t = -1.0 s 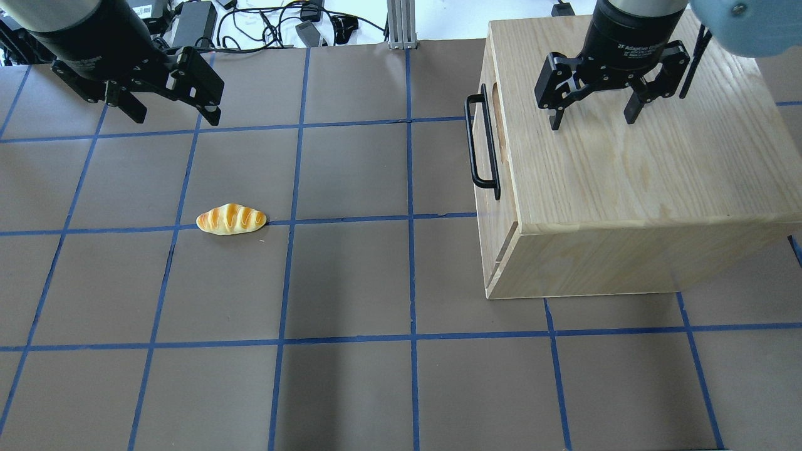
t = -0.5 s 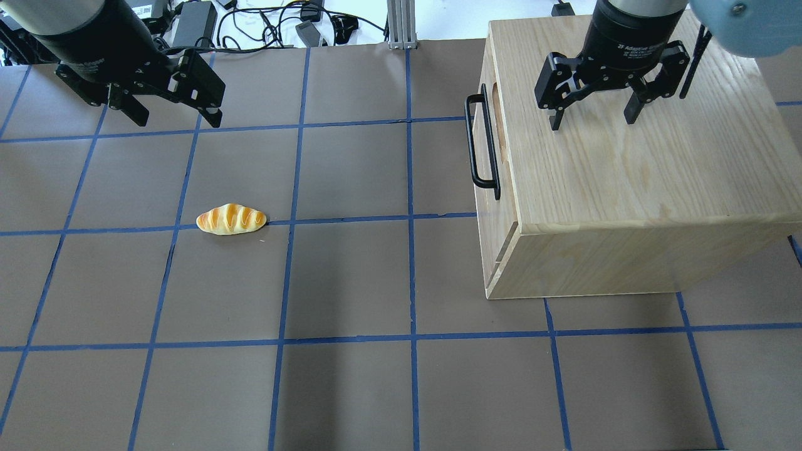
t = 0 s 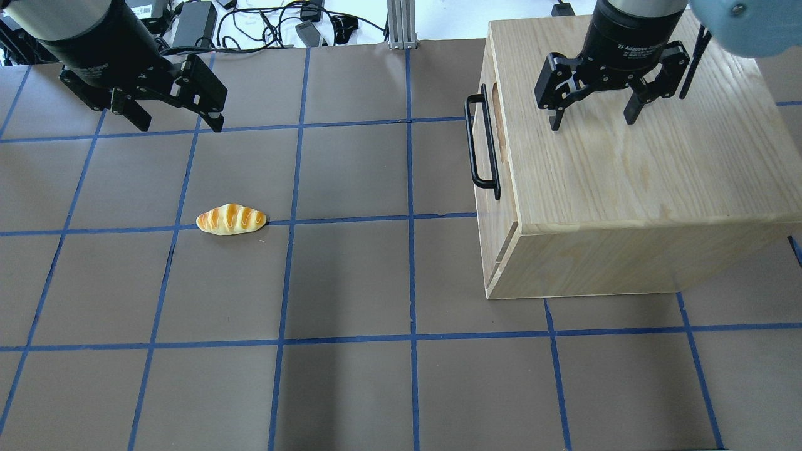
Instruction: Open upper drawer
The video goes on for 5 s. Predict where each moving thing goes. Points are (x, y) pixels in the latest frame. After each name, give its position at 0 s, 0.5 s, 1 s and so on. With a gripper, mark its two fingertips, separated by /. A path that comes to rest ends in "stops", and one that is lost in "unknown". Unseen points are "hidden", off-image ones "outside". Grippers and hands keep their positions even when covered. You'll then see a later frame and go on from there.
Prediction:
wooden drawer with black handle: (584, 148) (584, 148) (584, 148) (584, 148) (584, 148) (584, 148) (584, 148) (584, 148) (584, 148) (581, 148) (565, 148)
robot's left gripper: (151, 125)/(218, 126) (154, 128)/(221, 127) (178, 128)/(242, 121) (283, 117)/(339, 100) (380, 132)/(432, 113) (407, 142)/(458, 123) (420, 152)/(471, 133) (423, 155)/(474, 136) (429, 158)/(479, 140) (426, 164)/(476, 149) (412, 161)/(462, 150)

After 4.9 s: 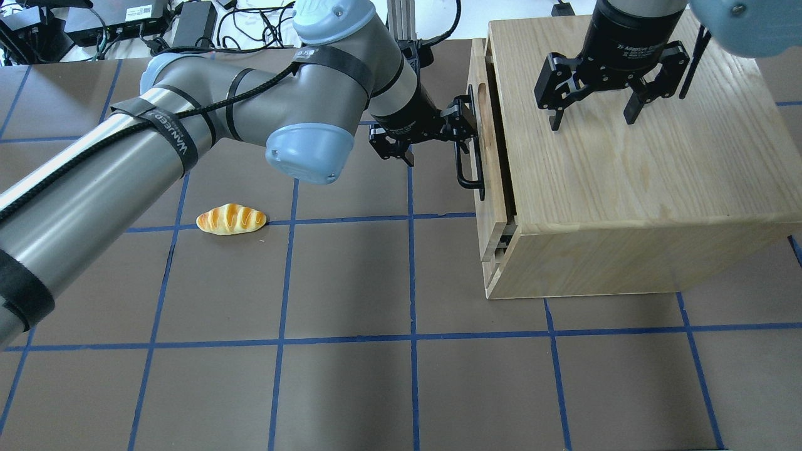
wooden drawer with black handle: (569, 148) (551, 149) (533, 150) (508, 150) (483, 151) (463, 152) (445, 153) (435, 153) stops
robot's left gripper: (414, 162)/(465, 150) (395, 153)/(445, 140) (375, 146)/(424, 134) (353, 145)/(401, 134) (329, 147)/(377, 136) (307, 150)/(355, 141) (291, 149)/(340, 139) (266, 146)/(315, 135) (210, 128)/(270, 119) (161, 122)/(231, 121) (156, 119)/(227, 119)

